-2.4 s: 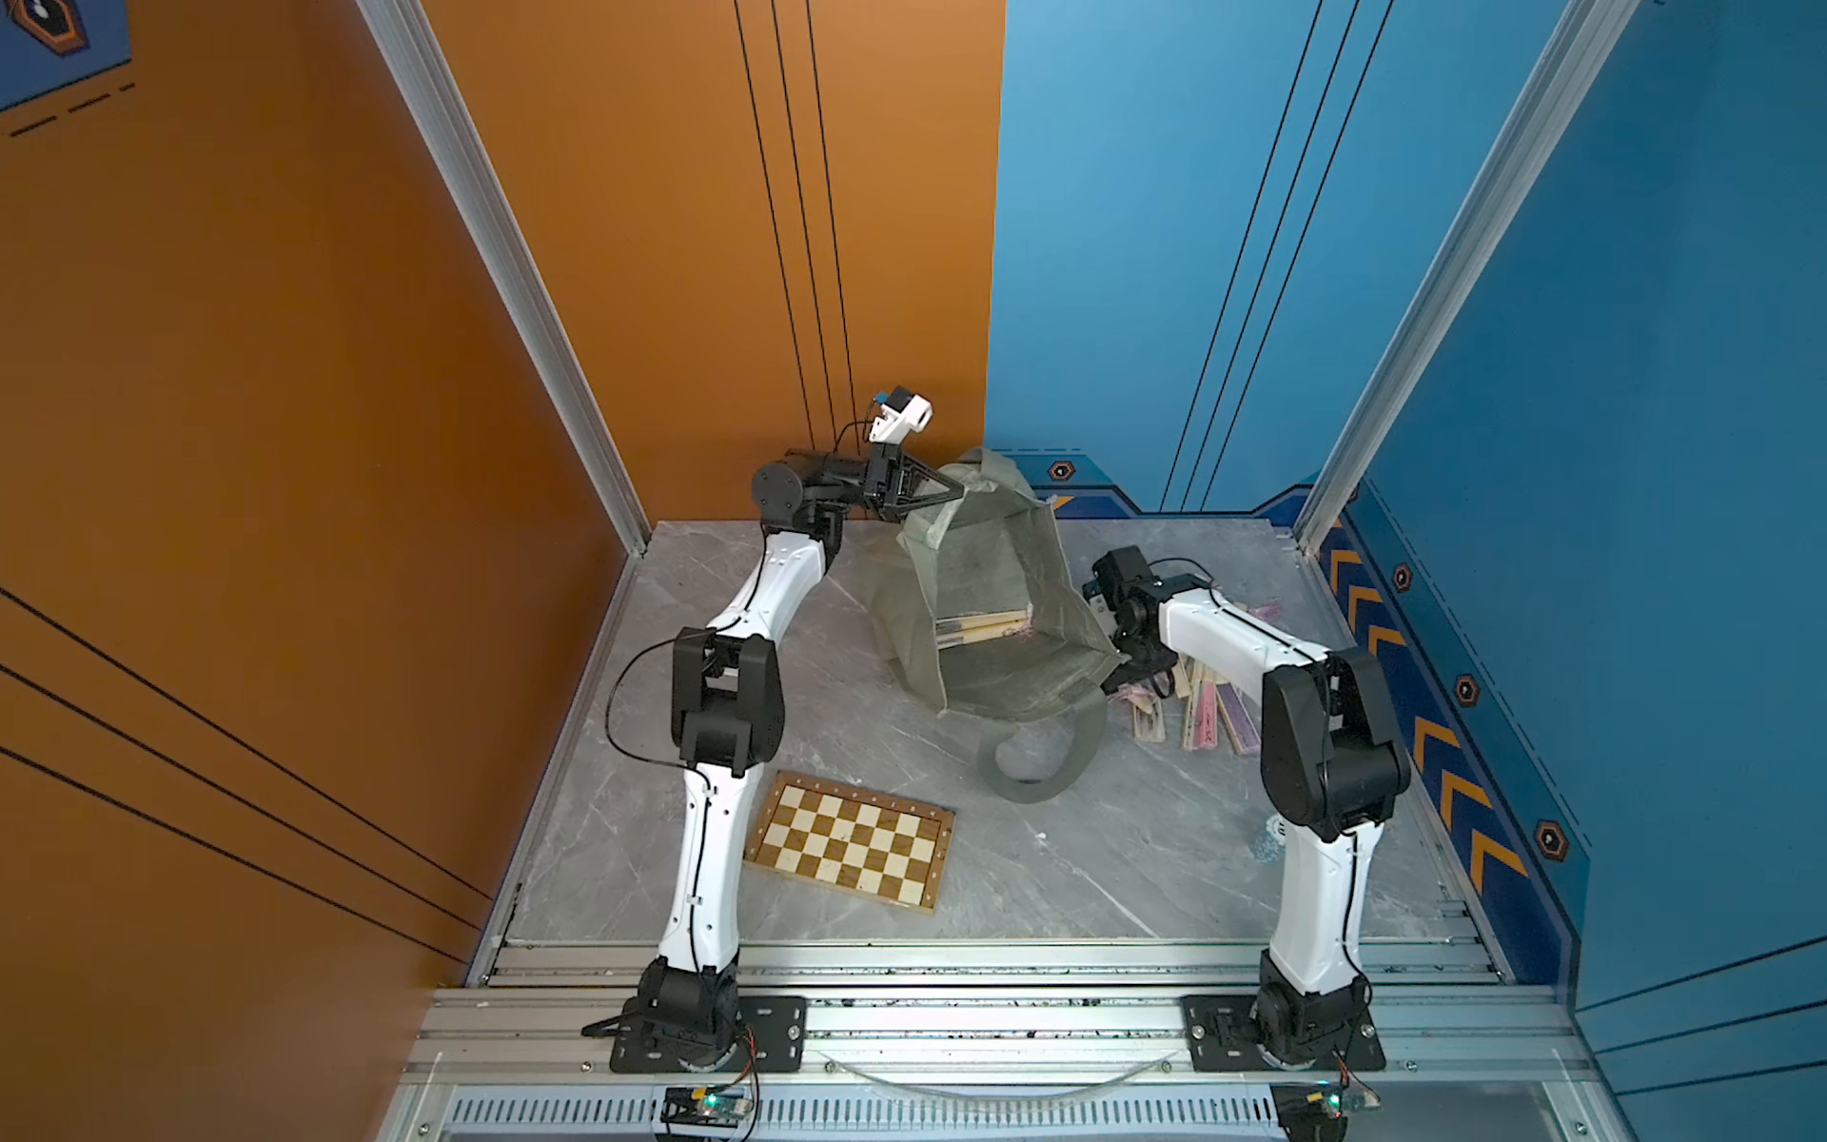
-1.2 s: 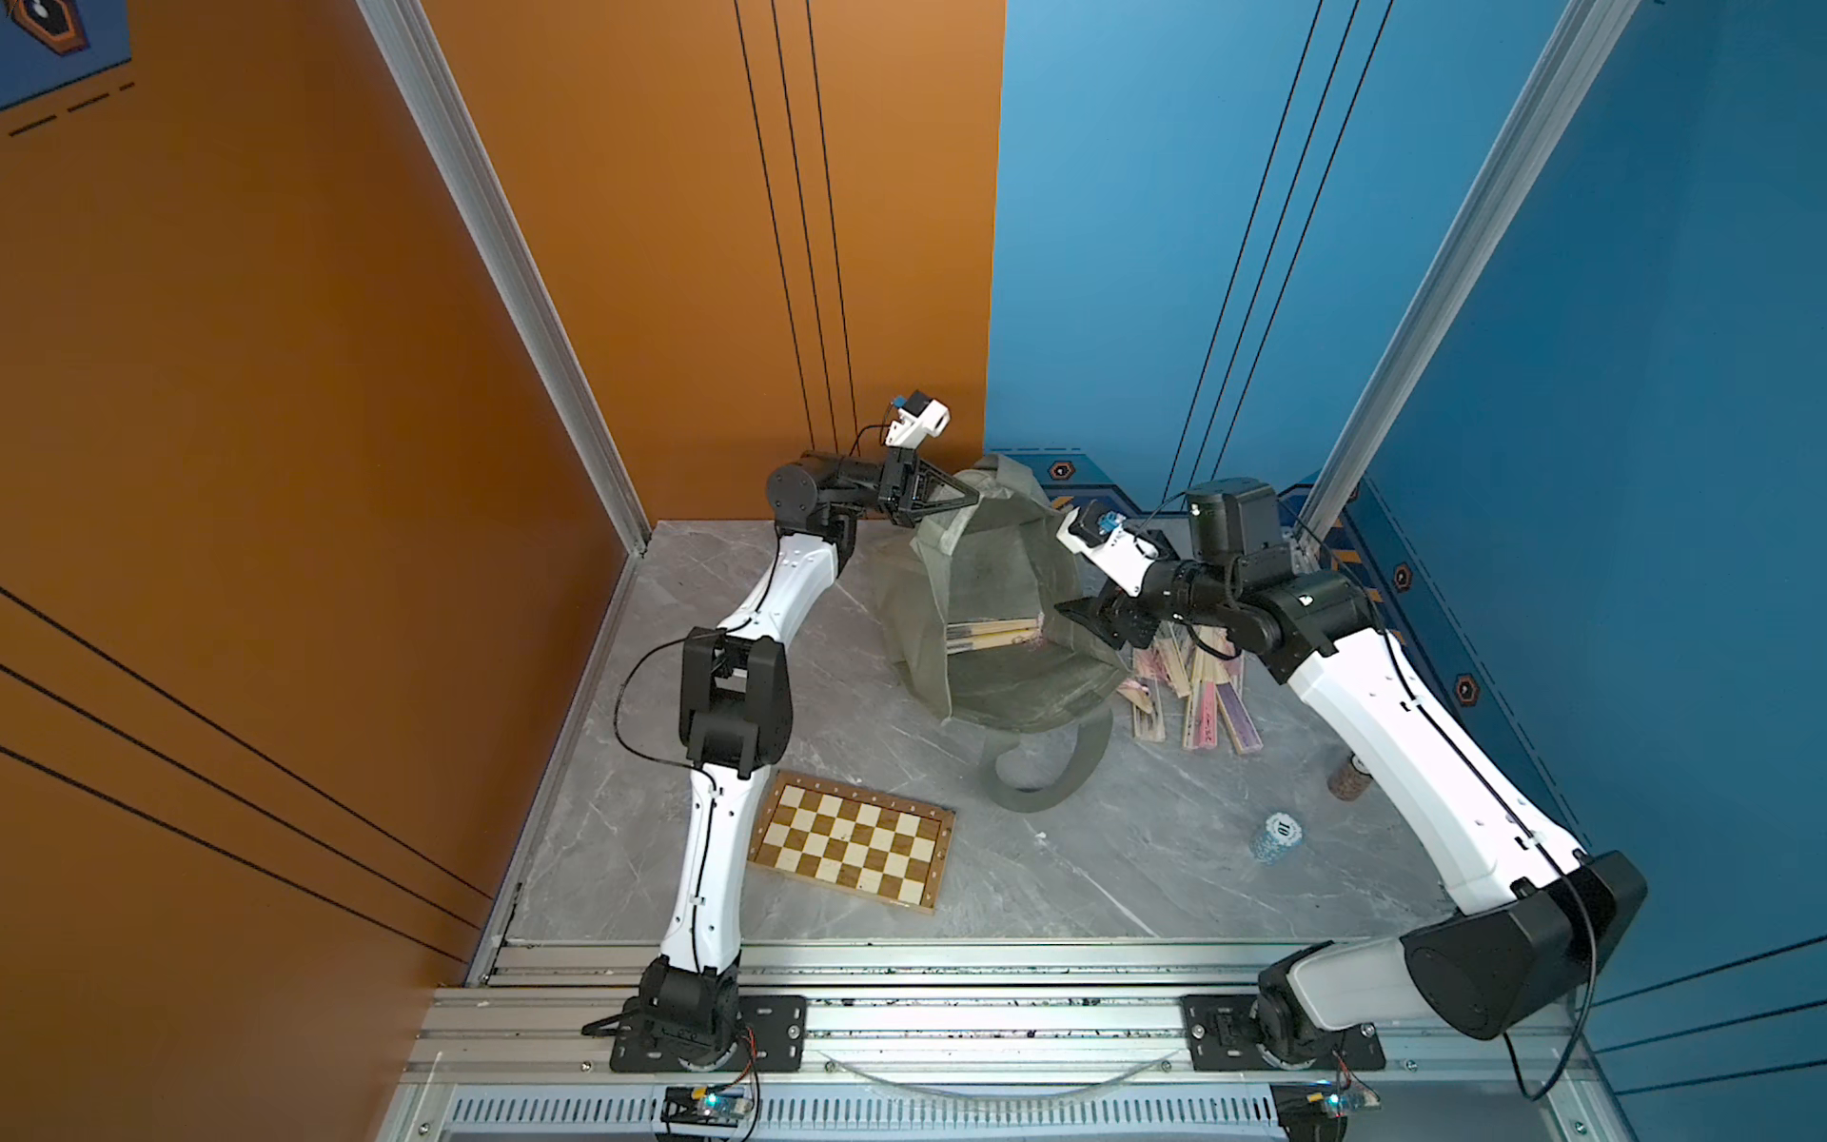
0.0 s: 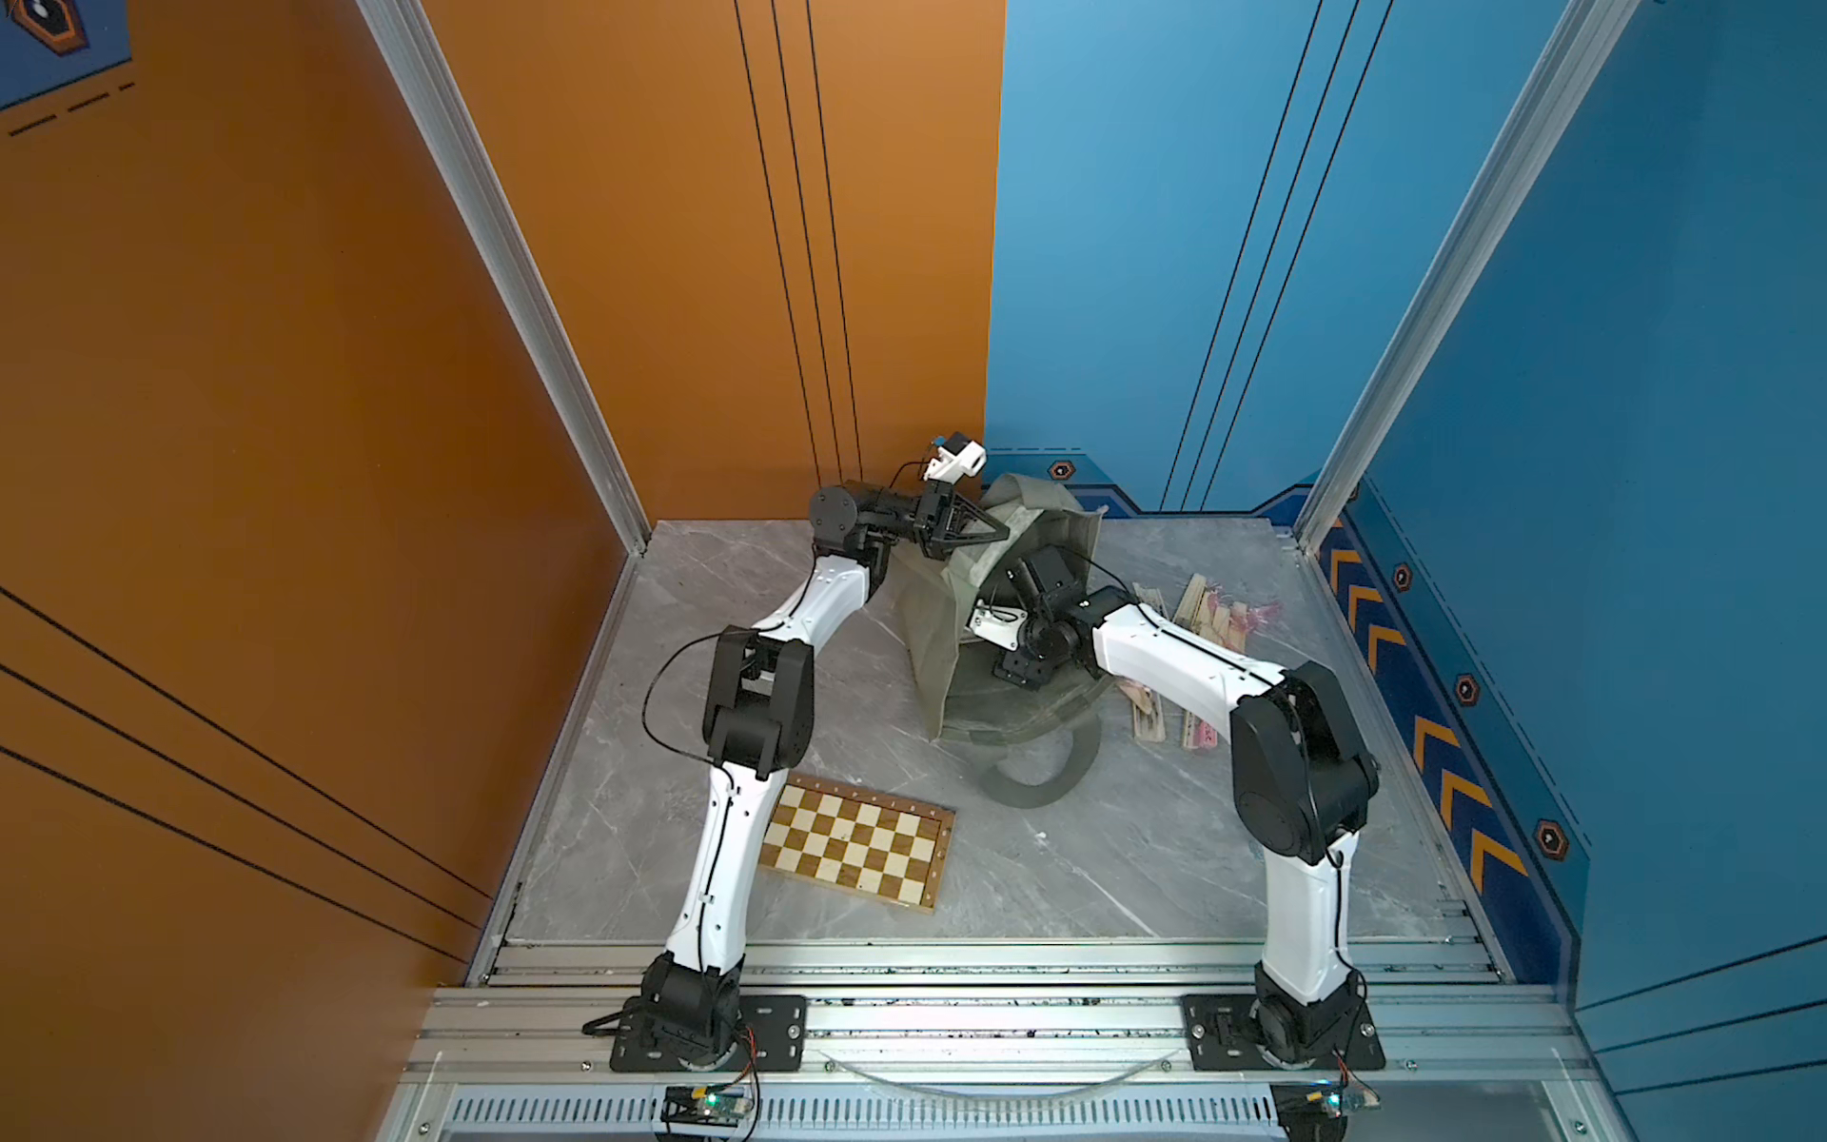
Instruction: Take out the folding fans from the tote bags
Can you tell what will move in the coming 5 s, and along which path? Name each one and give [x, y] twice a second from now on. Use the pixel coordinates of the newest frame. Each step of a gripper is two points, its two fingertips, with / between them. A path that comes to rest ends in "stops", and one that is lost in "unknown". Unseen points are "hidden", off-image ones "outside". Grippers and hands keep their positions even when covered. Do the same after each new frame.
olive green tote bag: [1005, 620] [999, 614] [971, 594] [993, 607] [1016, 620] stops
robot's left gripper: [1007, 537]/[1007, 536] [994, 525]/[994, 523] [980, 503]/[980, 502] [1018, 522]/[1018, 521] [1037, 539]/[1036, 538] [1048, 552]/[1048, 551] [1033, 542]/[1032, 540] stops
robot's right gripper: [1001, 670]/[1017, 623] [989, 634]/[1016, 591] [960, 621]/[990, 582] [950, 617]/[976, 573] [970, 629]/[987, 579] [976, 634]/[992, 584] [982, 627]/[995, 594] [988, 618]/[996, 599] [996, 624]/[1003, 607] [1007, 652]/[1018, 627] [993, 617]/[1011, 584]

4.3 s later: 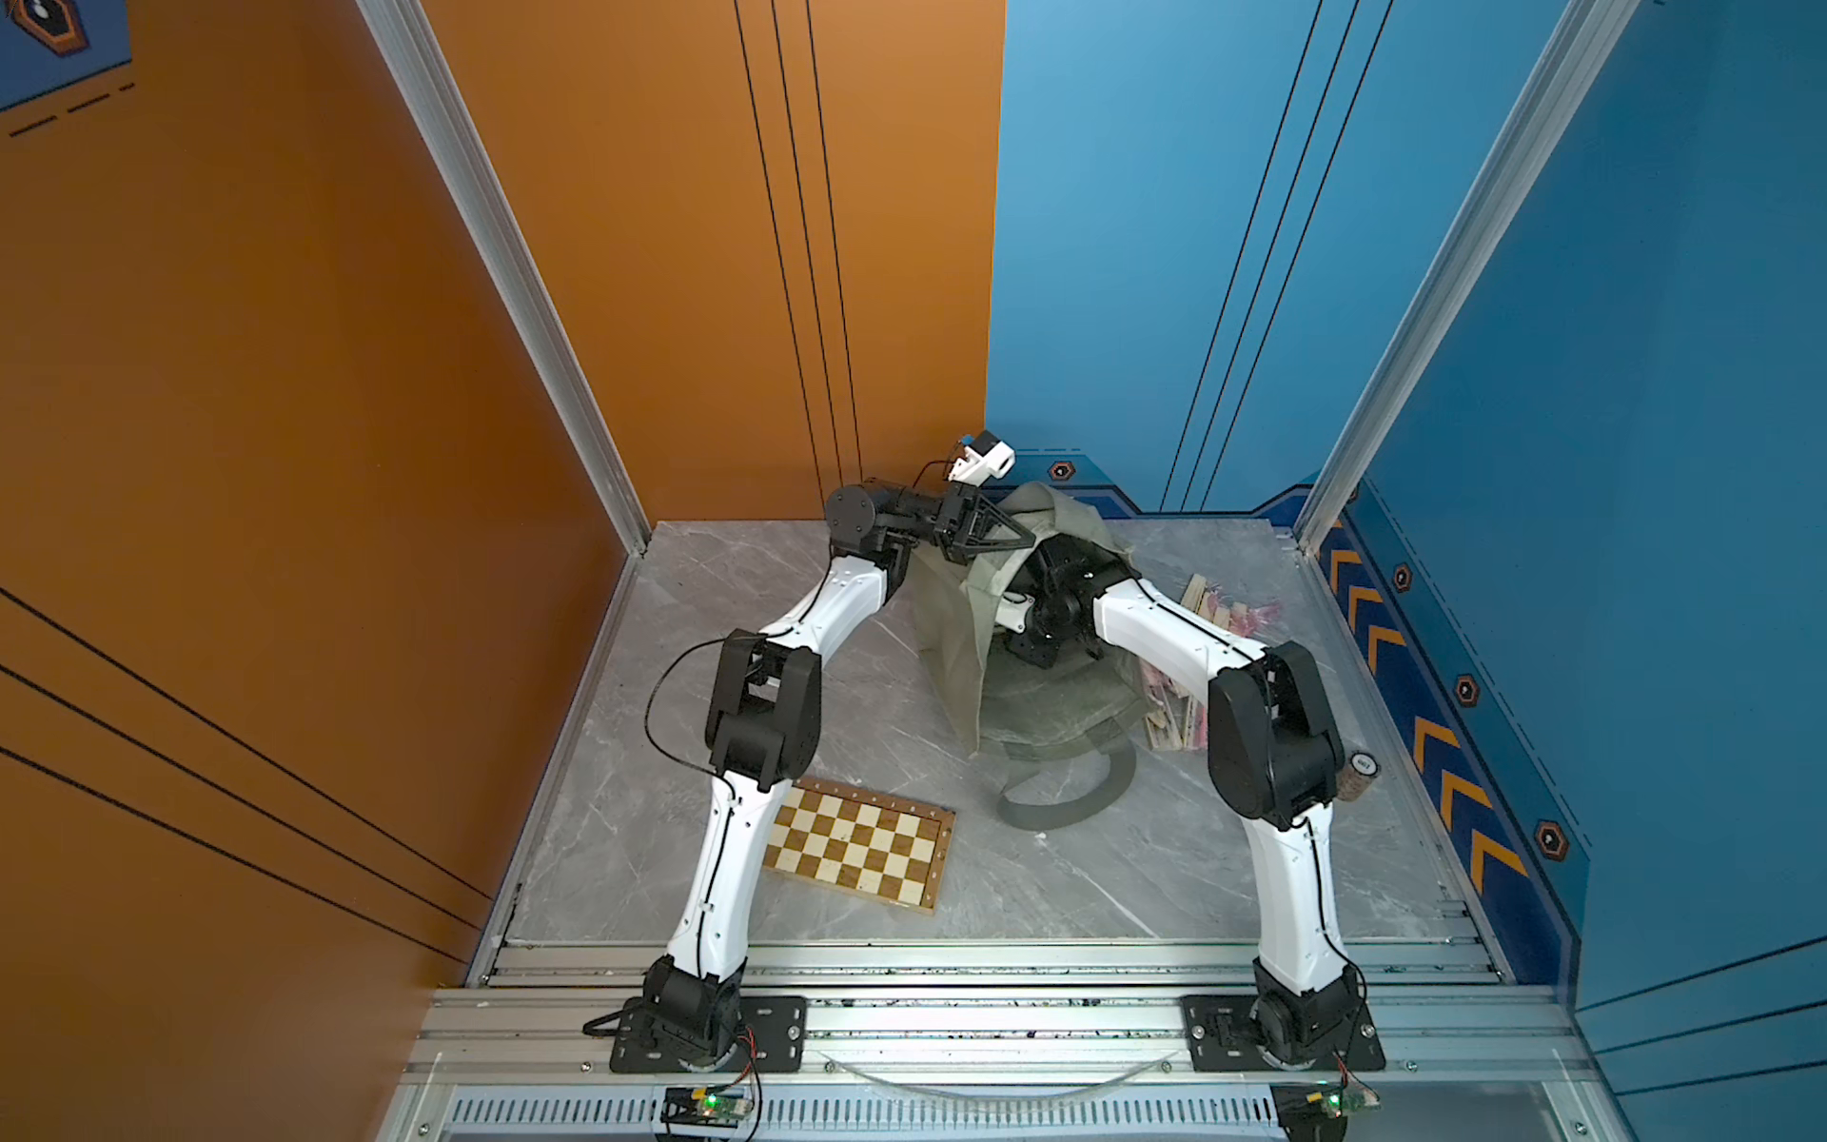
slim bamboo folding fan: hidden hidden hidden hidden hidden hidden hidden [1022, 659] [1031, 655] [1055, 616] [1046, 604]
bamboo fan with pink tassel: hidden hidden hidden hidden hidden hidden hidden [1022, 651] [1033, 647] [1061, 612] [1054, 601]
robot's right gripper: [1009, 649]/[1016, 632] [999, 623]/[1016, 592] [992, 623]/[1011, 587] [990, 614]/[1013, 574] [998, 605]/[1010, 586] [1001, 607]/[1008, 597] [1016, 660]/[1021, 649] [1033, 687]/[1041, 670] [1042, 677]/[1050, 662] [1061, 644]/[1072, 632] [1063, 576]/[1075, 564]

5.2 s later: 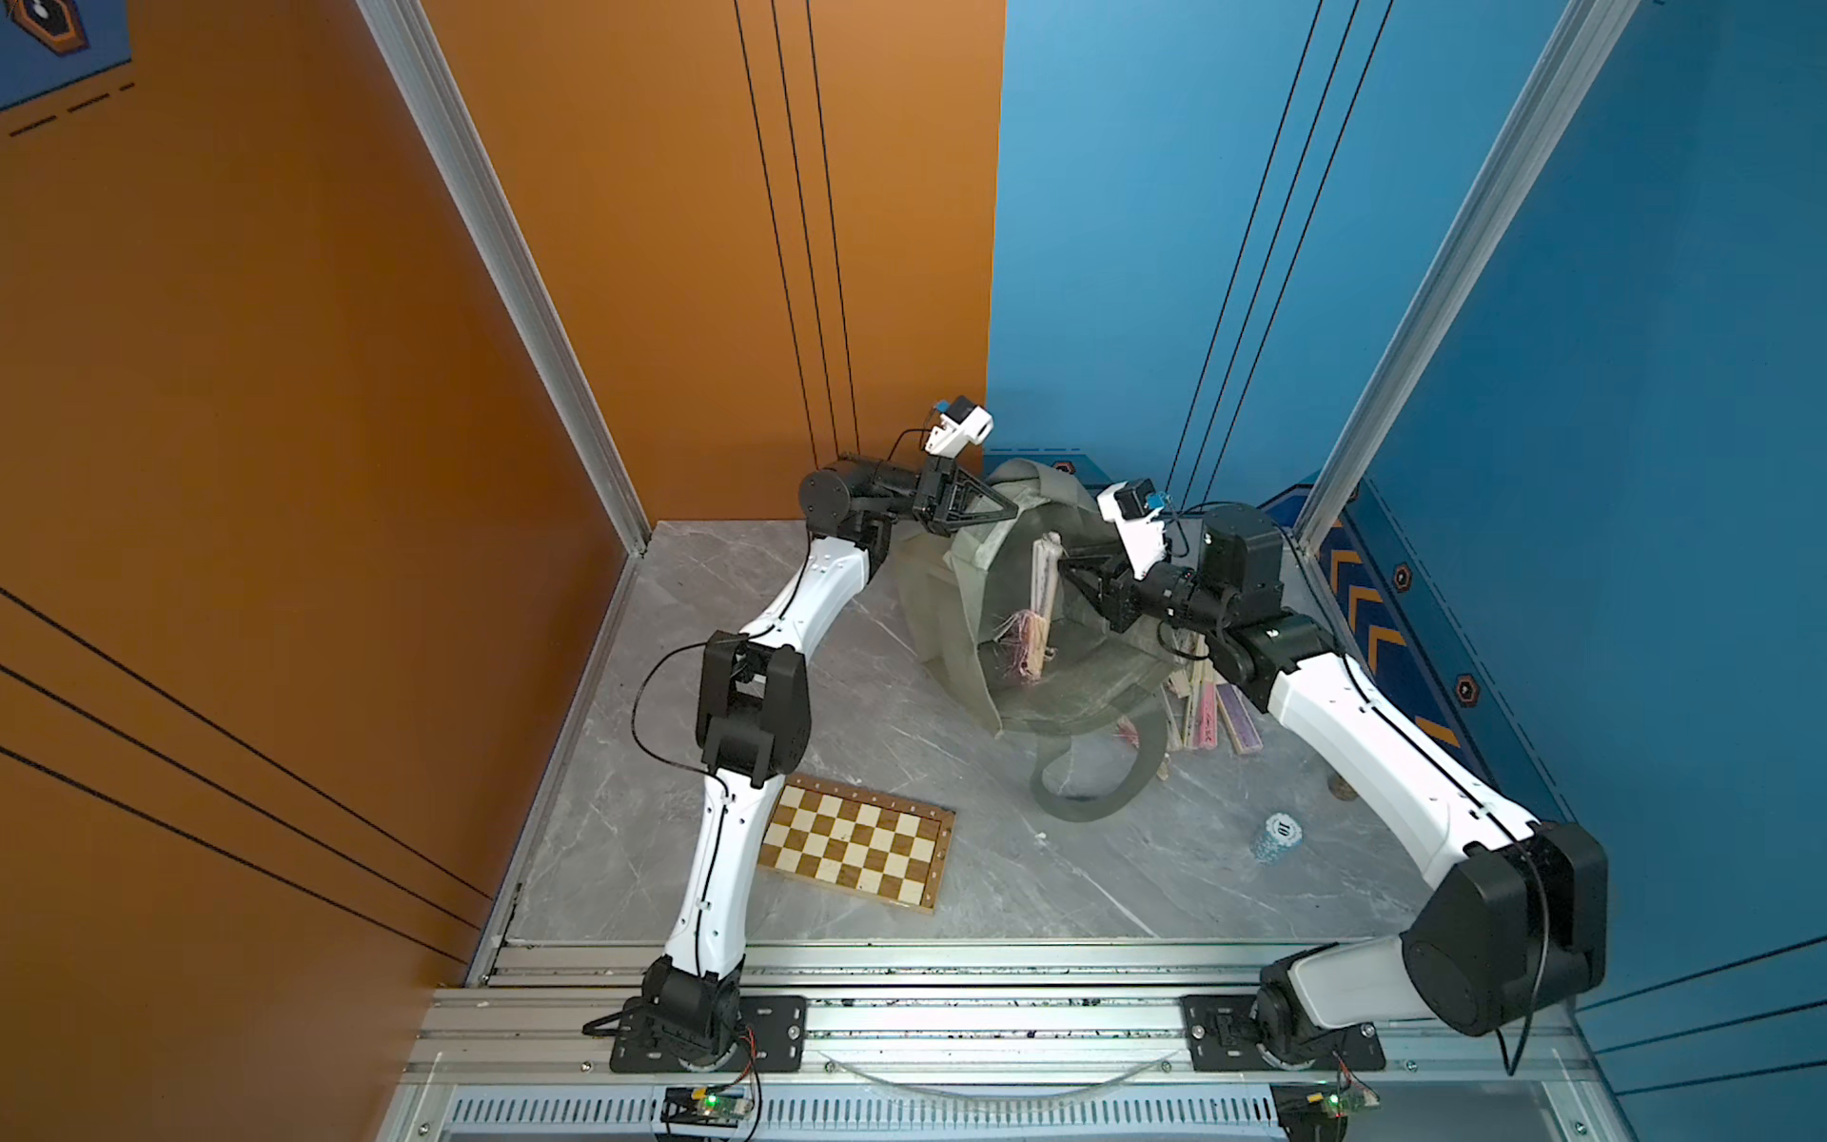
slim bamboo folding fan: [1036, 608] [993, 602] [1020, 615] [1031, 620] hidden hidden hidden hidden [1058, 604] [1133, 557] [1128, 668]
bamboo fan with pink tassel: [1045, 605] [999, 600] hidden hidden hidden hidden hidden hidden [1018, 622] stops
robot's left gripper: [1014, 514]/[1013, 513] [1012, 512]/[1011, 511] [1015, 515]/[1015, 514] [1020, 523]/[1020, 522] [1037, 540]/[1036, 538] [1039, 543]/[1039, 541] [1047, 548]/[1047, 547] [1036, 543]/[1036, 542] [1024, 538]/[1024, 536] stops
robot's right gripper: [1060, 564]/[1072, 554] [1029, 575]/[1051, 559] [988, 626]/[1017, 612] [997, 666]/[1030, 659] [997, 672]/[1028, 669] [993, 684]/[1019, 683] [1003, 687]/[1008, 687] [1015, 675]/[1018, 674] [1084, 688]/[1088, 687] [1200, 590]/[1203, 589] [1218, 603]/[1218, 603]

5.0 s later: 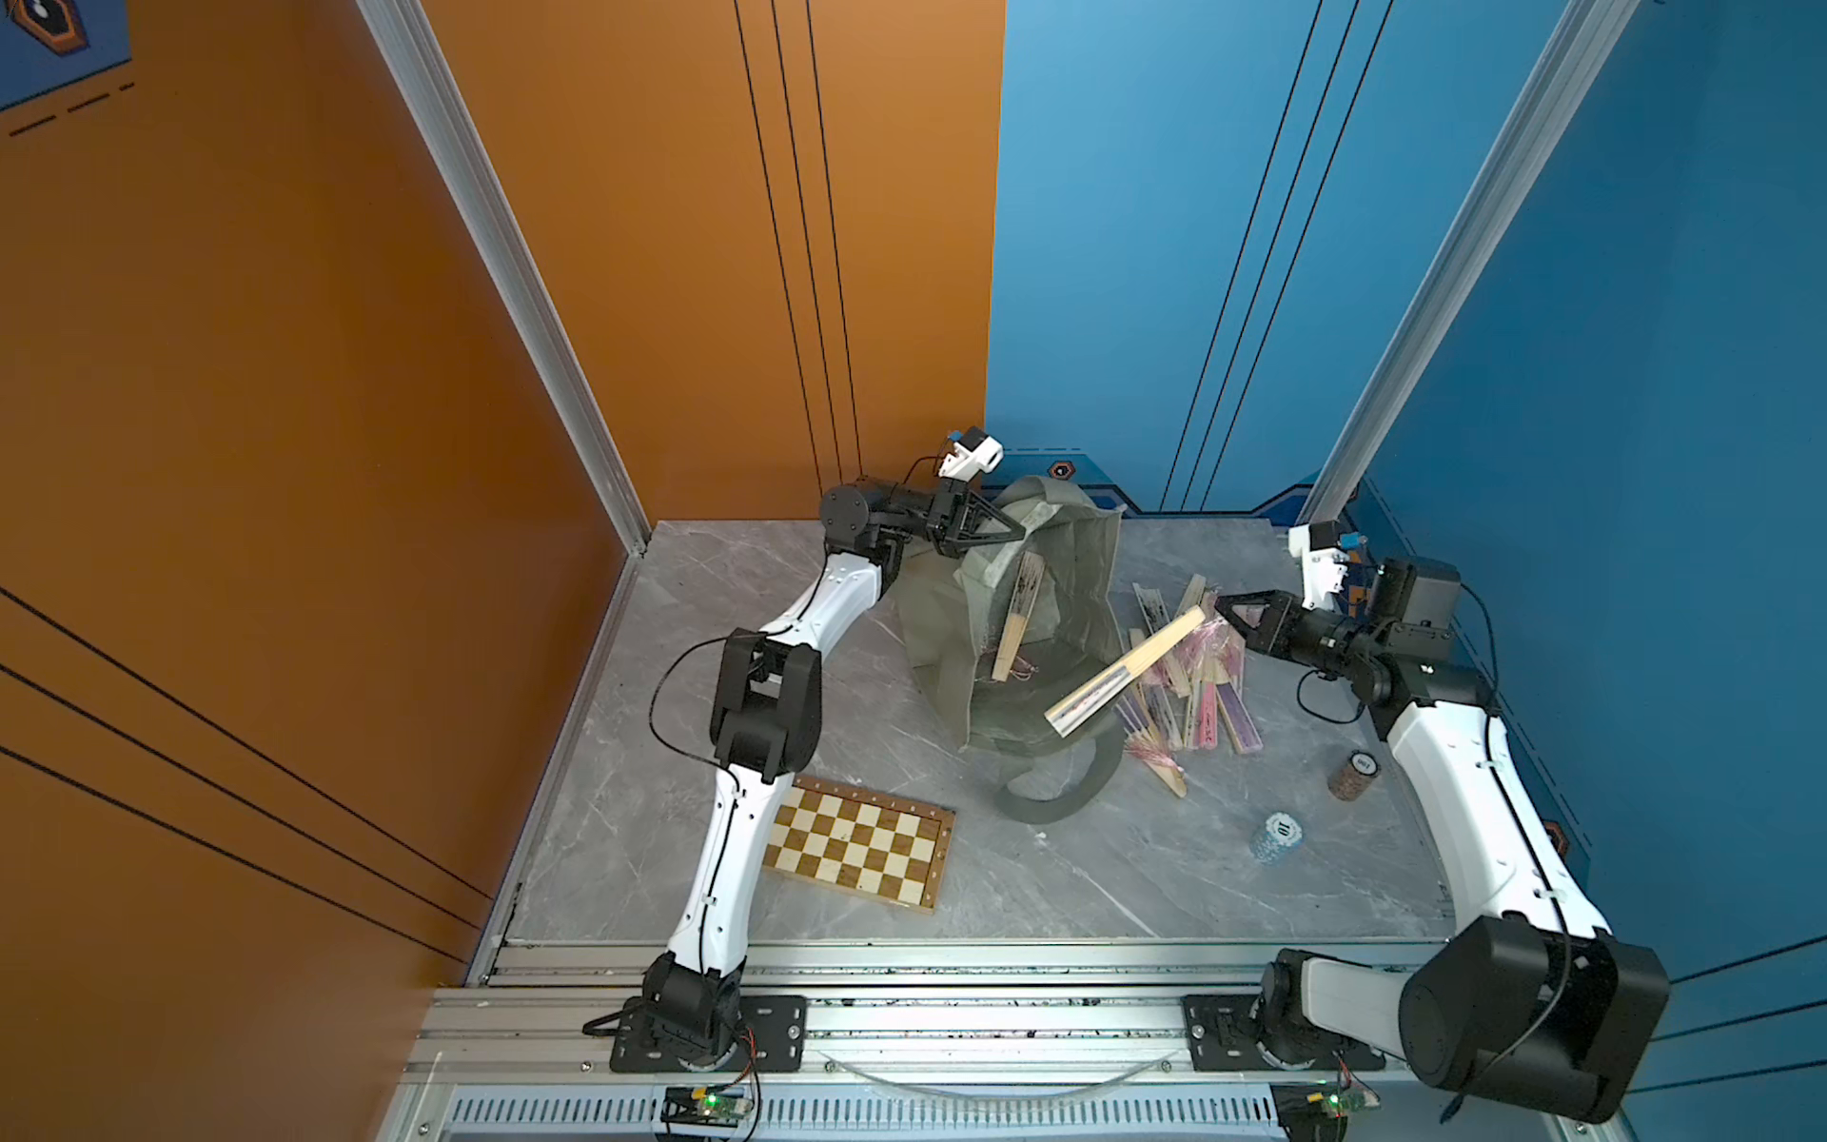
slim bamboo folding fan: [1128, 668] [1193, 694] [1186, 694] [1179, 694] stops
robot's right gripper: [1218, 603]/[1218, 603] [1232, 599]/[1233, 599] [1232, 552]/[1233, 553] [1182, 597]/[1183, 597] [1175, 580]/[1193, 592] [1164, 520]/[1181, 525] [1037, 594]/[1056, 582] [1010, 657]/[1042, 649] [992, 661]/[1031, 660] [968, 650]/[1003, 657] [950, 632]/[983, 635]

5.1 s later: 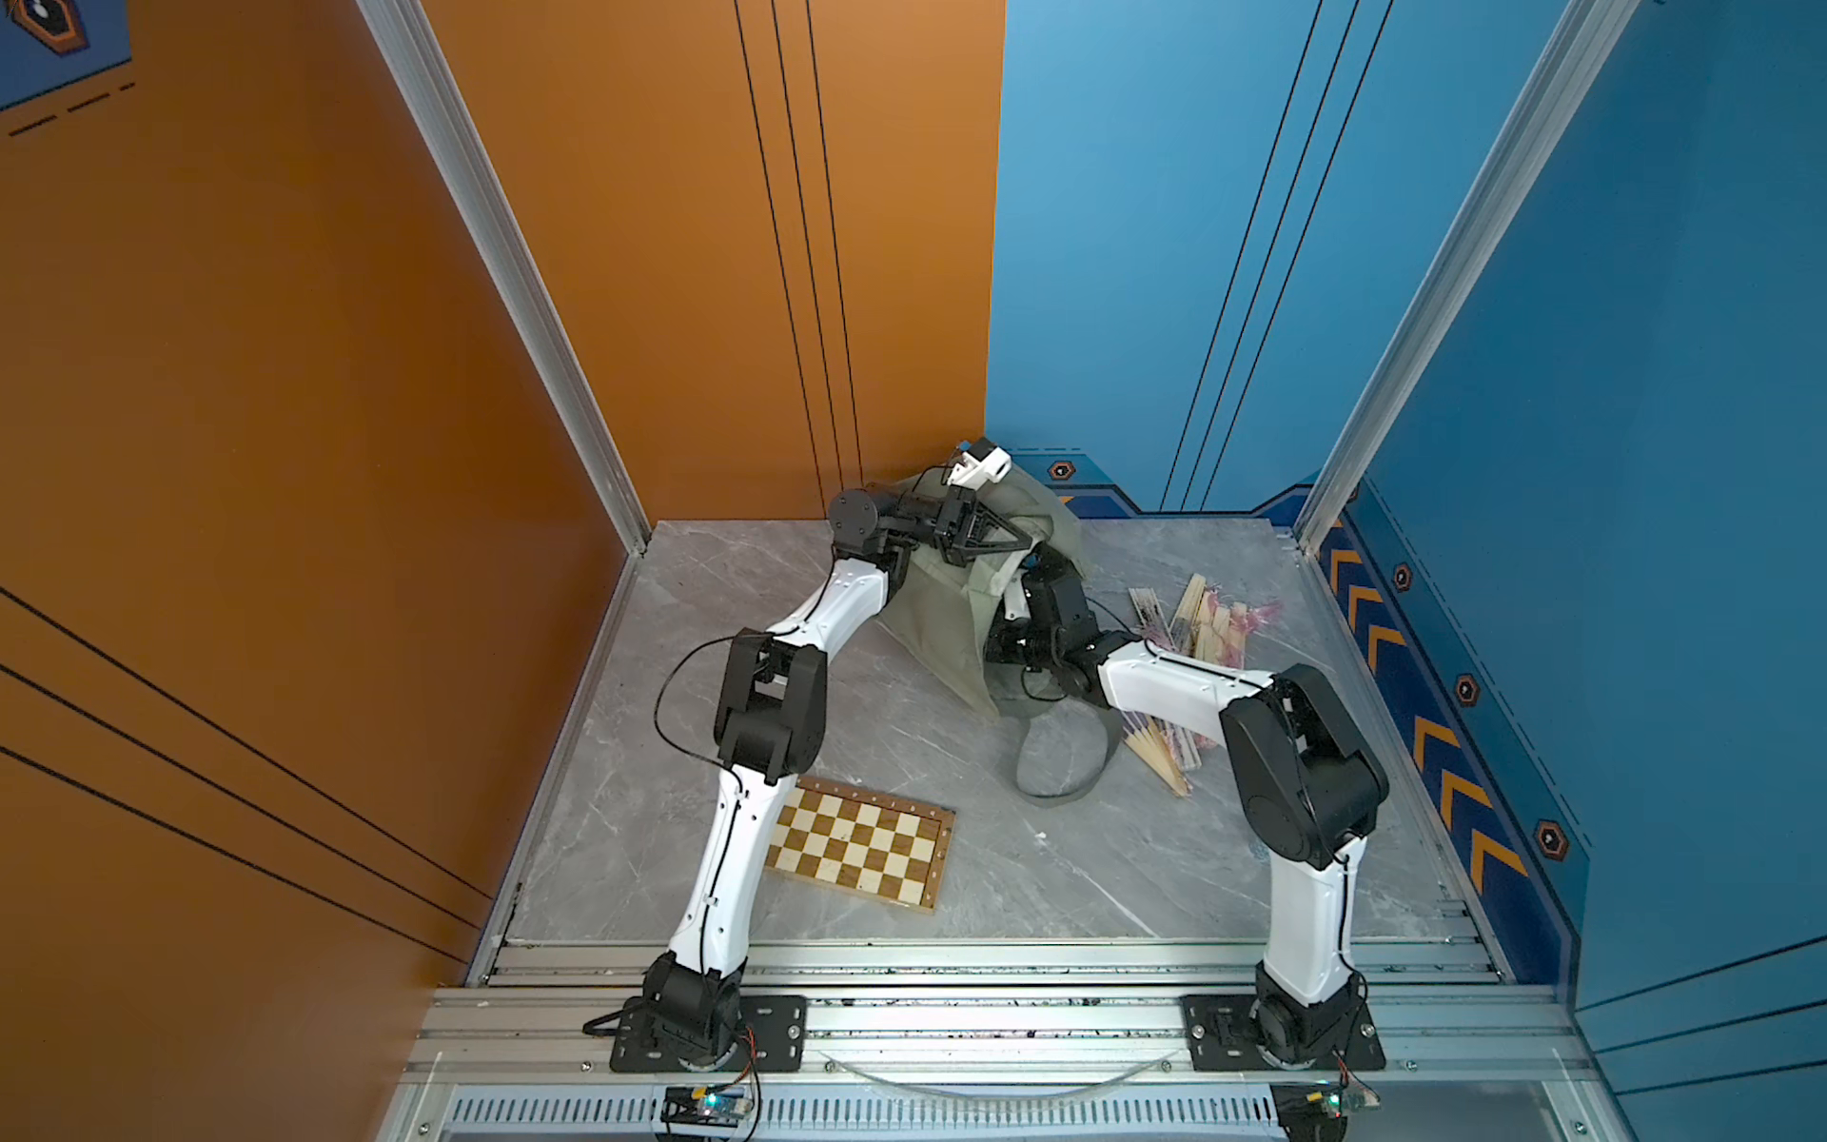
olive green tote bag: [988, 597] [1002, 604] [1016, 612] [1031, 620] [1031, 617] [1031, 617] [1025, 620] [1028, 625] [1045, 628] stops
bamboo fan with pink tassel: hidden hidden hidden hidden hidden hidden hidden [1045, 671] [1150, 620] [1248, 523] [1317, 425]
robot's right gripper: [950, 627]/[983, 631] [961, 608]/[994, 621] [969, 596]/[1003, 608] [984, 609]/[1006, 623] [978, 586]/[995, 610] [979, 598]/[984, 605] [971, 627]/[974, 629] [1020, 678]/[1024, 676] [1118, 644]/[1122, 641] [1213, 498]/[1215, 498] [1295, 395]/[1297, 398]

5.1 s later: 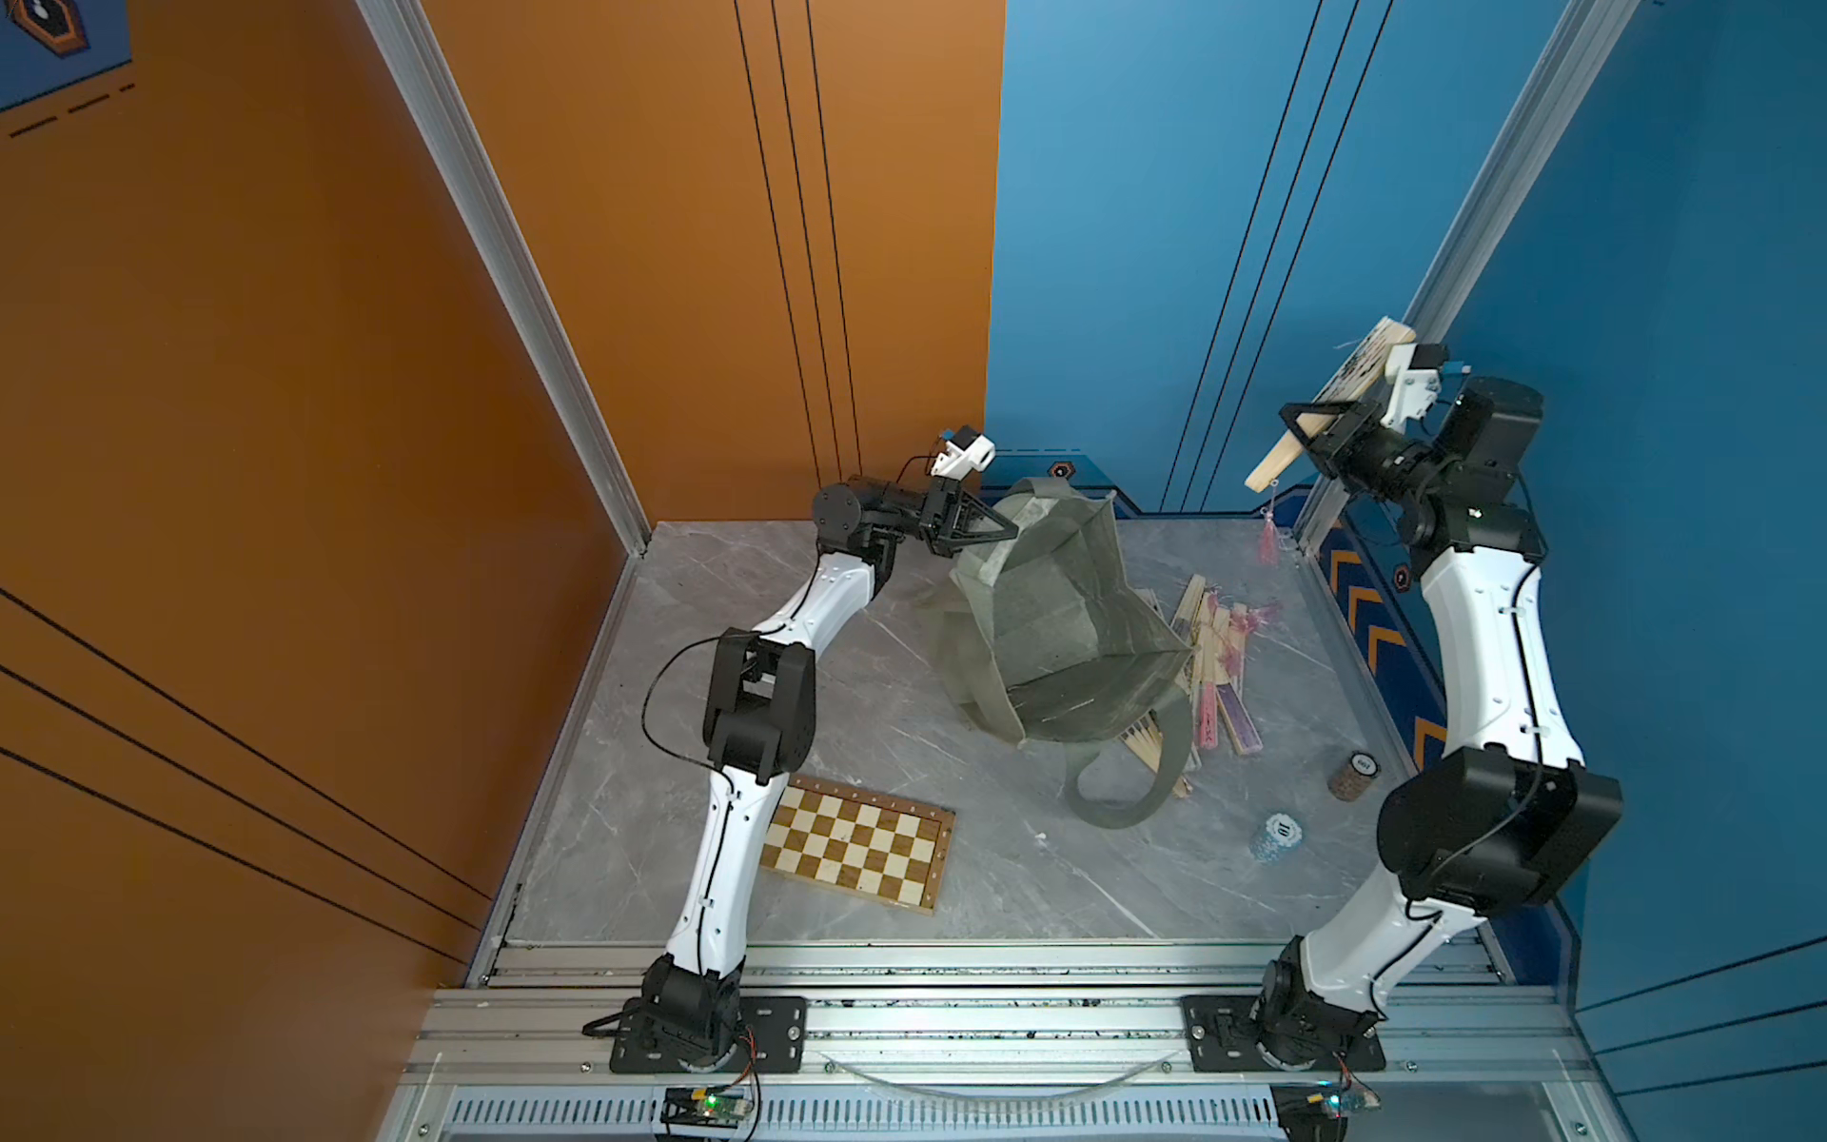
olive green tote bag: [1059, 622] [1053, 622] [1051, 622] [1051, 622] [1047, 619] [1026, 614] [1010, 610] [1014, 606] [1014, 594] [1006, 572] [1011, 580]
bamboo fan with pink tassel: [1330, 405] [1209, 560] [1205, 625] [1207, 645] stops
robot's left gripper: [1014, 534]/[1014, 532] [1015, 532]/[1014, 531] [1017, 533]/[1016, 532] [1022, 536]/[1022, 534] [1017, 533]/[1017, 531] [1001, 517]/[1001, 516] [997, 515]/[996, 514] [1001, 508]/[1000, 506] [999, 499]/[998, 498] [987, 469]/[987, 469] [986, 478]/[986, 479]
robot's right gripper: [1285, 409]/[1287, 413] [1170, 578]/[1176, 583] [1150, 618]/[1178, 636] [1210, 605]/[1264, 631] [1190, 688]/[1248, 707] [1173, 676]/[1240, 681] [1189, 687]/[1260, 698] stops

